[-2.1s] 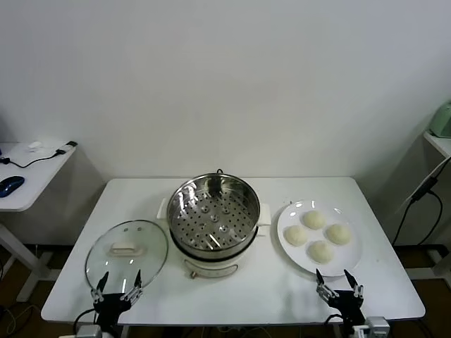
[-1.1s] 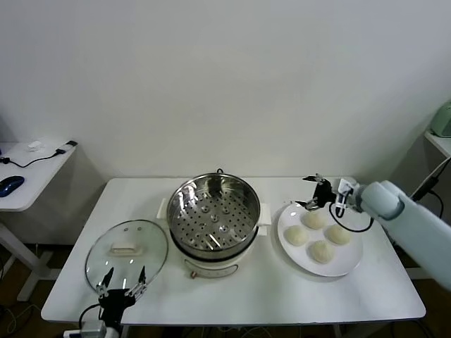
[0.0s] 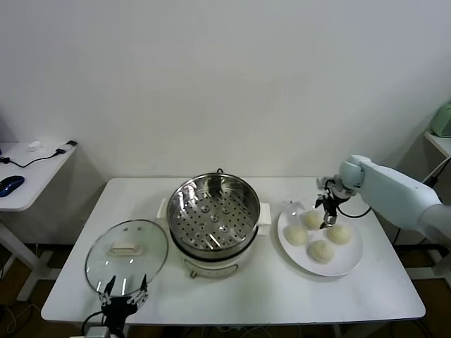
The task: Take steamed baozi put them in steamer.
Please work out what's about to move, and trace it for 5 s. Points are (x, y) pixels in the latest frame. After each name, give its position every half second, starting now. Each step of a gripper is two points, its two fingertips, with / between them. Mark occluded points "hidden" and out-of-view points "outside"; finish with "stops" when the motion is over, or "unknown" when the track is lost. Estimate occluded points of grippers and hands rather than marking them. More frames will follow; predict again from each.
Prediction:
white baozi: (314, 220) (314, 219) (308, 204) (279, 187) (228, 197) (219, 199) stops
white baozi: (296, 235) (296, 235) (296, 235) (296, 235) (296, 235) (296, 235) (296, 235) (296, 235) (296, 235) (296, 235) (295, 226)
robot's left gripper: (114, 277)/(144, 275) (116, 279)/(146, 278) (117, 280)/(147, 278) (122, 279)/(152, 279) (120, 279)/(151, 279) (124, 280)/(155, 281) (124, 282)/(154, 282) (126, 282)/(156, 282) (125, 280)/(155, 280) (125, 283)/(155, 283) (124, 286)/(155, 285)
robot's right gripper: (317, 210)/(321, 230) (316, 211)/(318, 229) (313, 201)/(316, 217) (261, 162)/(273, 180) (221, 192)/(241, 202) (212, 193)/(231, 201) (207, 191)/(230, 201) (252, 165)/(273, 183) (302, 201)/(313, 225) (305, 219)/(310, 243) (299, 223)/(302, 245)

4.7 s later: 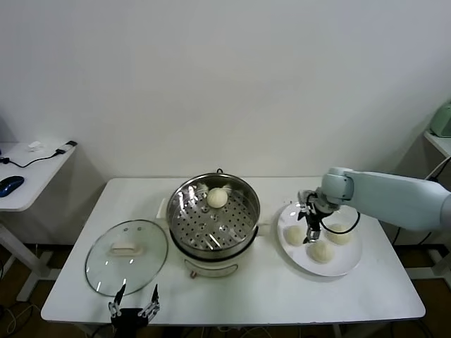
white baozi: (296, 235) (295, 220) (294, 205) (259, 196) (207, 195) (191, 212) (190, 213) stops
robot's left gripper: (124, 285)/(155, 285) (124, 286)/(155, 285) (126, 285)/(157, 285) (128, 282)/(159, 283) (129, 280)/(160, 281) (130, 280)/(160, 281) (132, 281)/(162, 283) (133, 280)/(164, 282) (133, 281)/(164, 282) stops
robot's right gripper: (301, 221)/(305, 244) (298, 226)/(300, 245) (300, 216)/(302, 231) (262, 168)/(264, 186) (210, 188)/(212, 206) (194, 204)/(195, 221) (193, 201)/(195, 225) (254, 174)/(261, 199) (319, 211)/(328, 236) (325, 233)/(331, 258) (323, 240)/(327, 263)

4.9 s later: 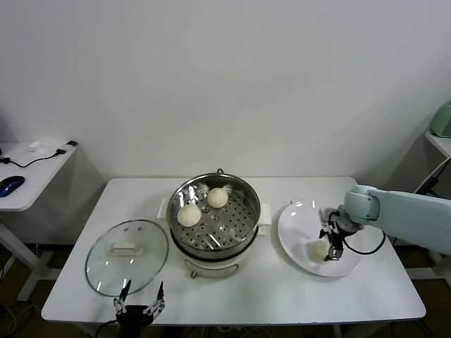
white baozi: (321, 251) (306, 222) (286, 202) (247, 222) (214, 238) (209, 238) stops
white baozi: hidden hidden (339, 234) (339, 234) (339, 234) (339, 234) (339, 234) (339, 234) (339, 234) (339, 233) (326, 213)
robot's right gripper: (323, 238)/(327, 262) (321, 237)/(324, 253) (283, 185)/(292, 201) (225, 211)/(244, 219) (206, 237)/(225, 239) (196, 234)/(225, 238) (240, 180)/(264, 196) (323, 188)/(336, 210) (342, 216)/(350, 239) (338, 224)/(344, 245) (338, 216)/(342, 229)

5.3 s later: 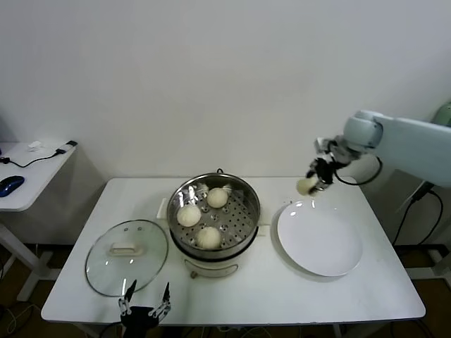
white baozi: (307, 186) (283, 196) (260, 206) (237, 215) stops
robot's left gripper: (134, 283)/(166, 285) (135, 278)/(166, 280) (134, 279)/(165, 281) (134, 280)/(165, 281) (132, 279)/(164, 279) (126, 267)/(158, 267) (115, 254)/(147, 253) (97, 245)/(133, 246) (87, 243)/(116, 252) (103, 250)/(116, 263) (112, 240)/(123, 254)
robot's right gripper: (314, 187)/(317, 200) (252, 178)/(255, 192) (238, 202)/(240, 216) (238, 207)/(242, 225) (230, 184)/(232, 208) (249, 124)/(235, 145) (317, 135)/(294, 146) (347, 199)/(321, 203) (344, 236)/(318, 237) (341, 241)/(314, 242) (344, 249)/(317, 250)

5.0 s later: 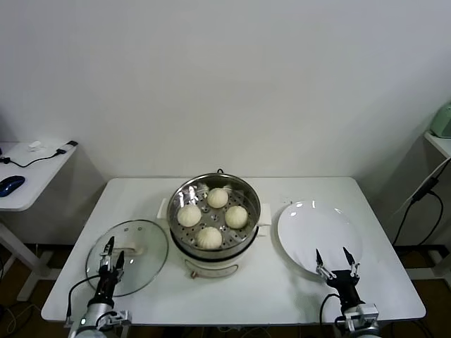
glass lid with white handle: (127, 258) (127, 258) (127, 258) (127, 238) (128, 219) (144, 208) (183, 209) (215, 211) stops
robot's left gripper: (112, 240)/(123, 254) (113, 233)/(123, 247) (117, 239)/(120, 244) (111, 238)/(112, 239) (83, 209)/(84, 211) (122, 185)/(123, 187) (176, 184)/(177, 186) (204, 187)/(204, 188) (206, 189)/(206, 190) (207, 191)/(207, 192) (207, 186)/(210, 197)
robot's right gripper: (344, 249)/(317, 250) (346, 252)/(319, 253) (345, 249)/(318, 250) (345, 245)/(318, 246) (346, 239)/(318, 241) (339, 236)/(312, 239) (339, 238)/(312, 241) (344, 242)/(317, 244) (347, 245)/(320, 246) (347, 243)/(319, 244) (342, 243)/(315, 246)

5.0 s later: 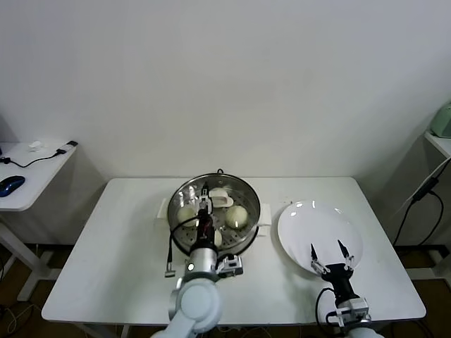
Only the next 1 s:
robot's left gripper: (207, 186)/(210, 197) (196, 180)/(208, 200) (136, 180)/(168, 191)

